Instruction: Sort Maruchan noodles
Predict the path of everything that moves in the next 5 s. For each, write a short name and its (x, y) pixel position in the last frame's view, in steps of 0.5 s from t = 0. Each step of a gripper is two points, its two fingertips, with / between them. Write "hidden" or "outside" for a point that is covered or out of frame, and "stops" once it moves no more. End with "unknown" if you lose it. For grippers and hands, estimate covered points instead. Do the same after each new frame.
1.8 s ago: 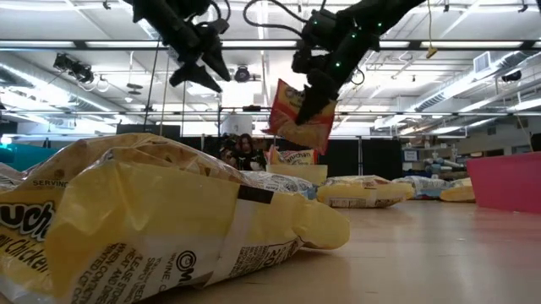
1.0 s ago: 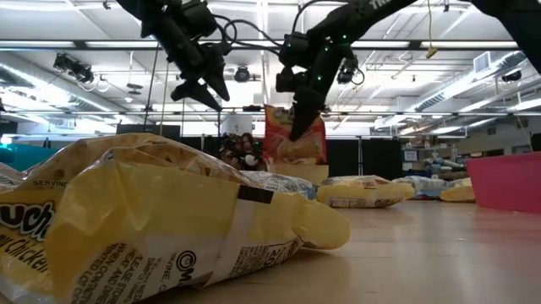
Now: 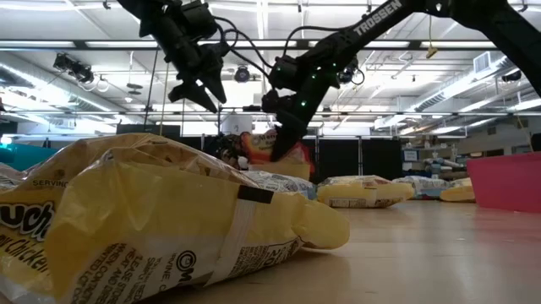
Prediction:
orange ramen packet: (277, 158) (275, 160) (273, 162) (272, 164) (277, 164) (282, 165) stops
robot's left gripper: (217, 111)/(226, 103) (220, 100)/(230, 90) (227, 95)/(236, 84) (248, 100)/(257, 90) (224, 117)/(233, 110) (193, 130)/(206, 126) (170, 145)/(178, 148) (154, 167)/(153, 173) (157, 186)/(157, 191) (155, 157)/(155, 157) (182, 90)/(182, 90)
robot's right gripper: (270, 159)/(272, 159) (263, 165)/(266, 166) (258, 164)/(263, 166) (270, 174)/(275, 173) (270, 168)/(279, 166) (278, 150)/(287, 149) (278, 93)/(287, 94) (287, 89)/(291, 92) (285, 91)/(289, 94) (283, 87)/(285, 91) (282, 76)/(280, 86)

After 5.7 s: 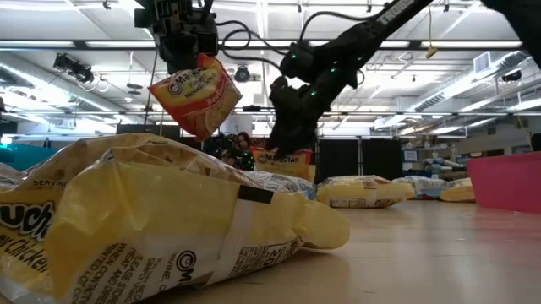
orange ramen packet: (197, 96) (221, 110) (245, 124) (270, 138) (265, 142) (265, 144) (269, 147) (276, 150) (280, 149) stops
robot's left gripper: (196, 76)/(196, 75) (239, 83)/(239, 83) (266, 101)/(266, 101) (267, 121)/(267, 121) (262, 130)/(262, 129) (256, 137)/(256, 137) (267, 136)/(267, 135) (276, 142)/(277, 141) (272, 137)/(280, 130) (265, 110)/(273, 103) (236, 37)/(242, 27)
robot's right gripper: (267, 148)/(276, 158) (284, 155)/(292, 158) (291, 143)/(297, 144) (307, 110)/(311, 113) (285, 124)/(292, 123) (303, 139)/(305, 145) (297, 152)/(301, 149) (304, 128)/(307, 125) (303, 113)/(300, 114) (302, 122)/(294, 116) (280, 146)/(279, 144)

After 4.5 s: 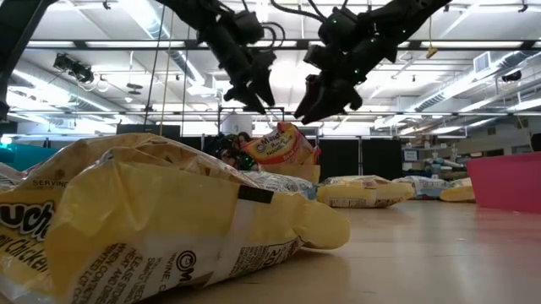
orange ramen packet: (280, 149) (283, 150) (285, 151) (288, 153) (289, 156) (289, 160) stops
yellow ramen packet: (364, 193) (364, 193) (364, 193) (364, 193) (364, 193) (364, 193) (365, 193) (382, 193) (442, 194) (463, 183) (414, 182)
robot's left gripper: (265, 110)/(273, 103) (236, 37)/(242, 27) (215, 45)/(221, 35) (235, 61)/(241, 51) (224, 48)/(229, 40) (211, 31)/(215, 21) (213, 30)/(214, 17) outside outside outside outside
robot's right gripper: (302, 122)/(294, 116) (280, 146)/(279, 144) (285, 136)/(285, 136) (287, 137)/(288, 137) (291, 161)/(294, 162) (299, 162)/(305, 162) (339, 145)/(332, 150) (369, 182)/(351, 184) (369, 135)/(345, 147) (419, 203)/(394, 213) (381, 149)/(381, 149)

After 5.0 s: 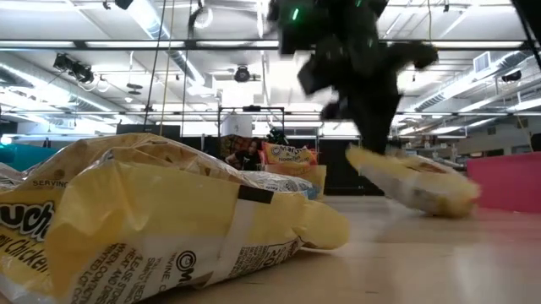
yellow ramen packet: (414, 182) (462, 155) (510, 127) (500, 144) (499, 146) (497, 147) (499, 149) (500, 152) (495, 159) (491, 166) (486, 167)
pink plastic bin: (521, 182) (521, 182) (521, 182) (512, 182) (510, 182) (509, 182) (509, 182) (508, 182) (506, 182) (504, 182) (502, 183)
robot's left gripper: outside outside outside (231, 5)/outside (263, 16)/outside (238, 23)/(240, 3) (209, 23)/(207, 2) (181, 0)/outside outside outside outside
robot's right gripper: (381, 149)/(381, 149) (432, 75)/(432, 75) (513, 104)/(513, 104) (497, 121)/(497, 121) (485, 137)/(485, 137) (497, 126)/(496, 125) (486, 107)/(484, 110) (459, 148)/(479, 148) (475, 164)/(491, 163) (497, 169)/(517, 167) (478, 179)/(495, 175)

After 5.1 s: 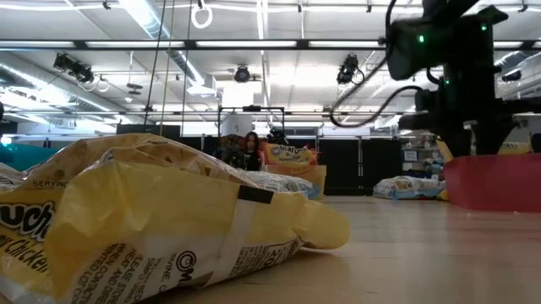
yellow ramen packet: (484, 166) (475, 161) (475, 161) (475, 161) (475, 161) (475, 161) (475, 161) (475, 161) (475, 161) (477, 161) (471, 161)
yellow ramen packet: (152, 221) (152, 221) (152, 221) (152, 219) (171, 212) (227, 199) (297, 181) (367, 163) (450, 121) (504, 133) (514, 158)
robot's left gripper: outside outside outside outside (63, 239)/(22, 218) (89, 249)/(39, 241) (154, 228)/(123, 224) (168, 165)/(155, 150) (208, 87)/(214, 61) (221, 77)/(233, 49) (221, 77)/(232, 48)
robot's right gripper: (468, 174)/(485, 171) outside (363, 28)/(370, 49) (270, 32)/(291, 113) (206, 156)/(242, 195) (232, 152)/(263, 181) (220, 168)/(242, 191) (353, 115)/(354, 115) (445, 68)/(444, 68) (508, 114)/(507, 114) (501, 155)/(497, 153)

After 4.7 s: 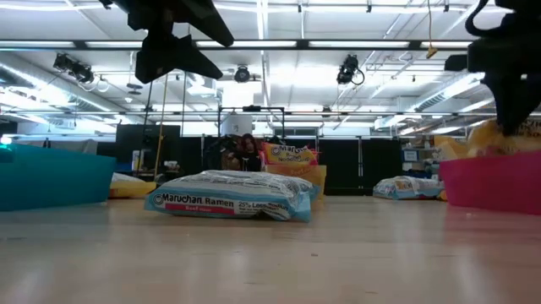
yellow ramen packet: (478, 161) (467, 161) (467, 161) (465, 161) stops
yellow ramen packet: (517, 152) (512, 161) (512, 161) (508, 165) (505, 163) (502, 161) stops
yellow ramen packet: (467, 190) hidden hidden hidden hidden hidden hidden hidden (433, 135) (435, 72) (499, 98)
pink plastic bin: (503, 182) (495, 182) (495, 182) (494, 182) stops
blue and white ramen packet: (407, 187) (407, 187) (407, 187) (407, 187) (407, 187) (407, 187) (407, 187) (403, 187) (389, 187) stops
robot's left gripper: (221, 77)/(233, 48) (220, 77)/(230, 48) (210, 93)/(217, 71) (218, 74)/(218, 55) (197, 33)/(193, 13) (184, 29)/(179, 6) (189, 29)/(190, 9) (193, 25)/(195, 5) (190, 7)/outside outside outside
robot's right gripper: (508, 133)/(507, 133) (510, 150)/(497, 146) outside (532, 182)/outside (460, 103)/(479, 103) (437, 132)/(445, 129) (443, 175)/(451, 171) (469, 188)/(472, 186) (426, 115)/(426, 115) (437, 59)/(437, 59) (497, 82)/(498, 82)

